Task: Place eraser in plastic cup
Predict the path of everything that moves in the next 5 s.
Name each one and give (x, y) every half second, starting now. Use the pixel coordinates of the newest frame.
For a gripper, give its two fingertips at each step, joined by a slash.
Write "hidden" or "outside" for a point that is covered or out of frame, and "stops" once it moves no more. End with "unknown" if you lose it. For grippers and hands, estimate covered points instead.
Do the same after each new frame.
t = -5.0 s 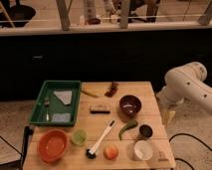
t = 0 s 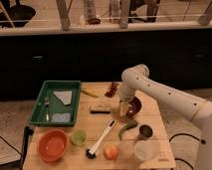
wooden eraser with black felt: (100, 109) (100, 109) (100, 110) (100, 110) (100, 111) (100, 111) (100, 112) (100, 112) stops
robot's right gripper: (122, 115)/(117, 96) (118, 116)/(113, 97) (114, 117)/(110, 99) (111, 118)/(108, 100) (110, 119)/(106, 101) (109, 120)/(105, 103) (108, 121)/(105, 103) (108, 121)/(104, 104) (107, 118)/(105, 108) (109, 112)/(108, 111) (109, 112)/(108, 109)

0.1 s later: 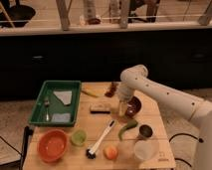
wooden eraser with black felt: (100, 109) (100, 109) (100, 110) (100, 110) (100, 111) (100, 112) (100, 112) (100, 113) stops
robot's right gripper: (121, 115)/(116, 96) (116, 116)/(112, 97) (113, 117)/(109, 99) (111, 118)/(108, 100) (109, 120)/(106, 102) (108, 120)/(105, 103) (108, 121)/(104, 103) (108, 121)/(105, 105) (107, 117)/(106, 110) (109, 112)/(108, 111) (109, 112)/(108, 109)

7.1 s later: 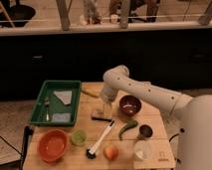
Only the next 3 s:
robot's right gripper: (106, 117)/(101, 99) (102, 119)/(98, 101) (102, 122)/(100, 105) (104, 120)/(103, 111) (104, 115)/(104, 114) (105, 115)/(104, 114) (108, 110)/(108, 109)

